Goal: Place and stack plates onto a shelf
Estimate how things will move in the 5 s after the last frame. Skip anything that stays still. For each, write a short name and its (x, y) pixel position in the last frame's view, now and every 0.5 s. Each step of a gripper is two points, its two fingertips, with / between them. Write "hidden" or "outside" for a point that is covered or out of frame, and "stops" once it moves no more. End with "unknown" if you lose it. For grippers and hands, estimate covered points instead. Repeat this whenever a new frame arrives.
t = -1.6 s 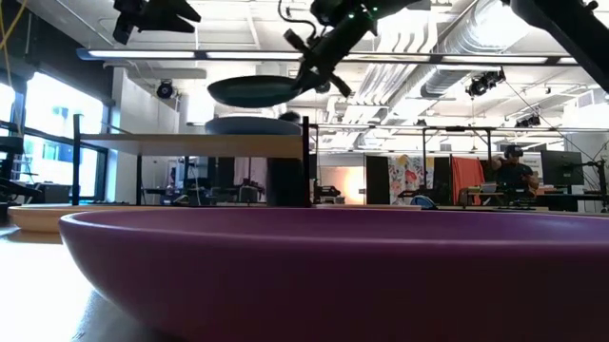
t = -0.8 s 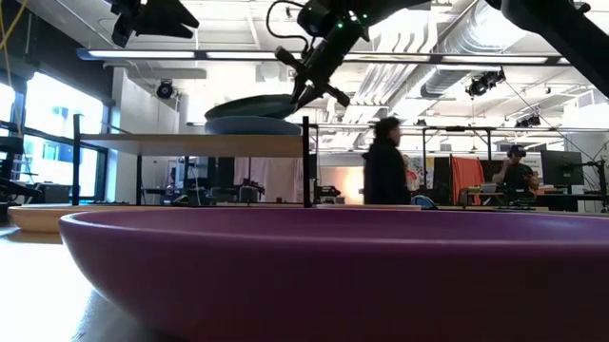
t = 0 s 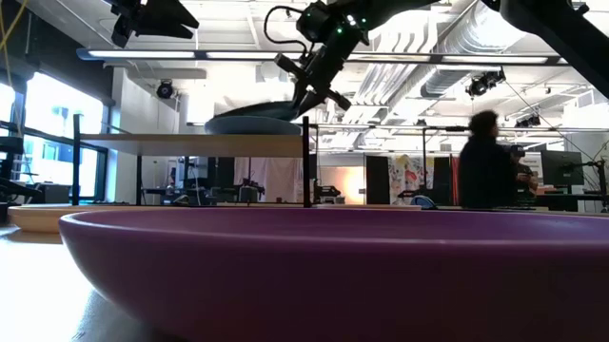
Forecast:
pale pink plate: (368, 211) (368, 211) (368, 211) (368, 211) (368, 211) (368, 211) (368, 211) (368, 211) (368, 211) (368, 211) (383, 209)
robot's left gripper: (194, 35)/(199, 27) (193, 36)/(199, 27) (193, 36)/(198, 28) (192, 36)/(197, 28) (189, 42)/(195, 35) (183, 56)/(188, 49) stops
robot's right gripper: (290, 114)/(292, 115) (290, 114)/(297, 118) (296, 119)/(303, 124) (296, 119)/(304, 124) (312, 103)/(319, 108) (351, 85)/(356, 90) (386, 130)/(387, 133) (392, 182)/(389, 183) (390, 205)/(387, 203) (395, 219)/(393, 216) (397, 217)/(397, 217)

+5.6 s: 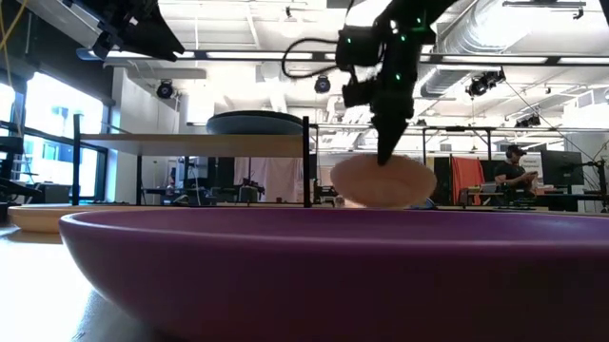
pale pink plate: (383, 181) (380, 142) (338, 91) (295, 56) (279, 64) (269, 81) (259, 97) (257, 103) (257, 108) (257, 114) (257, 118)
robot's right gripper: (381, 163)/(381, 163) (379, 126)/(379, 126) (341, 76)/(341, 76) (296, 41)/(296, 41) (276, 63)/(276, 63) (265, 85)/(265, 85) (265, 100)/(265, 100) (269, 103)/(269, 103) (273, 107)/(273, 104) (279, 109)/(278, 106) (280, 110)/(279, 107)

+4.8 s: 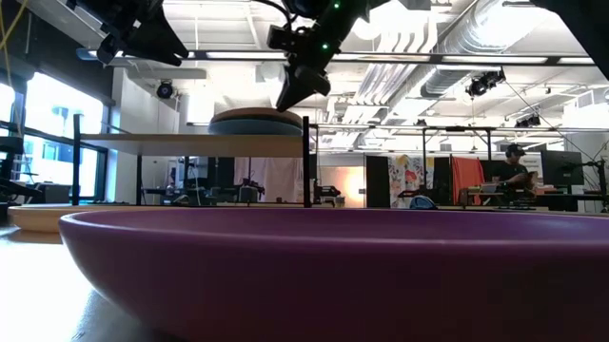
robot's left gripper: (183, 63)/(189, 57) (183, 63)/(189, 57) (183, 65)/(188, 58) (190, 60)/(192, 53) (217, 83)/(219, 71) (243, 117)/(250, 99) (249, 150)/(256, 129) (259, 201)/(269, 179) (248, 187)/(259, 167) (226, 202)/(236, 185) (235, 219)/(246, 201)
robot's right gripper: (279, 109)/(278, 107) (278, 110)/(278, 108) (309, 76)/(309, 75) (347, 53)/(352, 58) (366, 45)/(372, 49) (401, 59)/(404, 61) (401, 59)/(403, 61) (400, 59)/(402, 61) (399, 59)/(401, 61) stops

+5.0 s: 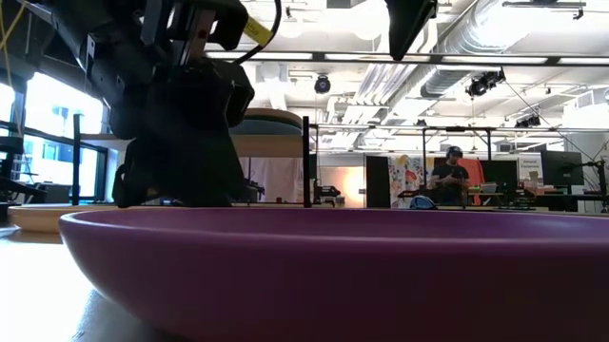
purple plate: (354, 274) (359, 274) (322, 266) (285, 97) (278, 60) (260, 68) (254, 73) (252, 79) (251, 101) (253, 111) (255, 112)
robot's left gripper: (235, 219)/(246, 201) (234, 250)/(246, 234) (243, 244)/(244, 243) (229, 169)/(229, 169) (234, 89)/(234, 89) (215, 82)/(215, 82) (212, 100)/(212, 100) (210, 91)/(210, 91) (213, 112)/(214, 111) (215, 113)/(217, 111) (216, 120)/(221, 116)
robot's right gripper: (395, 58)/(397, 60) (395, 58)/(397, 60) (394, 58)/(396, 60) (391, 53)/(393, 55) (396, 31)/(398, 33) (396, 30)/(398, 32) (390, 28)/(392, 30) stops

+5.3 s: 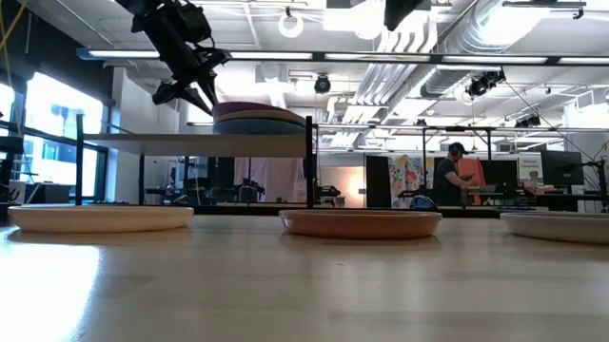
light orange plate: (101, 219) (101, 219) (101, 219) (101, 219) (101, 219) (101, 219) (101, 219) (101, 219) (101, 219) (100, 218) (107, 207)
robot's left gripper: (213, 115)/(218, 112) (209, 116)/(215, 113) (200, 100)/(204, 95) (170, 111)/(173, 106) (130, 151)/(133, 147) (95, 187)/(98, 186) (88, 199)/(92, 199) (82, 206)/(87, 206) (81, 217)/(85, 217) (82, 220)/(83, 220) (97, 208)/(97, 208)
robot's right gripper: (387, 27)/(390, 30) (387, 27)/(390, 30) (414, 28)/(418, 31) (440, 94)/(446, 97) (400, 108)/(409, 112) (391, 111)/(399, 115) stops

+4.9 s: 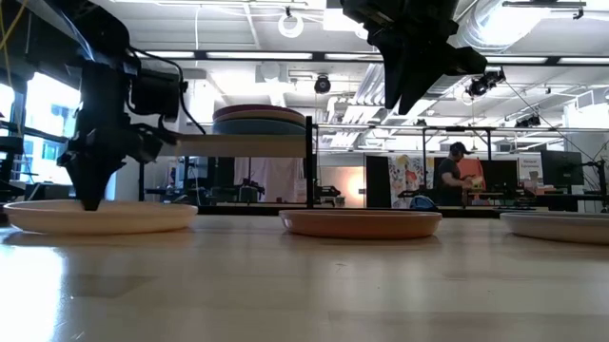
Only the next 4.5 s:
light orange plate: (101, 217) (131, 166) (142, 143) (153, 119) (164, 95) (158, 114) (163, 123) (164, 123) (163, 129) (163, 130)
robot's left gripper: (91, 214)/(91, 214) (111, 169)/(111, 169) (124, 110)/(124, 110) (133, 85)/(133, 85) (116, 88)/(116, 88) (112, 104)/(112, 104) (117, 118)/(117, 118) (119, 119)/(120, 119) (122, 120)/(128, 120) (142, 102)/(147, 100)

